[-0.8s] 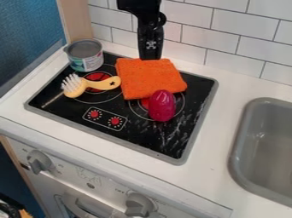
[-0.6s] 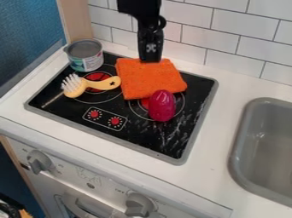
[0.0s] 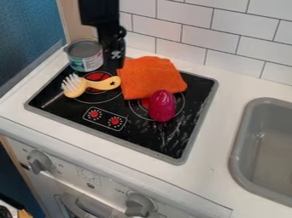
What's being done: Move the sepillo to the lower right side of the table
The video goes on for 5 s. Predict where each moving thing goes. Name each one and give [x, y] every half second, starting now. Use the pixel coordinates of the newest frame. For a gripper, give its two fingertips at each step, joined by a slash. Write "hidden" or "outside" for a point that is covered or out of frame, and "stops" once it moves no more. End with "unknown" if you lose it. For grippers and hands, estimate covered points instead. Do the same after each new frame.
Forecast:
yellow brush with white bristles: [89, 85] [89, 85] [87, 84] [87, 85] [84, 69] [91, 50] [142, 58] [194, 103] [208, 124] [213, 135] [215, 134]
black robot gripper: [114, 74]/[116, 60] [93, 92]/[97, 76] [85, 101]/[89, 83] [81, 100]/[85, 87] [78, 83]/[81, 72] [83, 66]/[87, 55] [128, 70]/[136, 61] [174, 108]/[188, 101] [190, 128]/[209, 123] [197, 137]/[218, 132] [197, 135]/[221, 128]

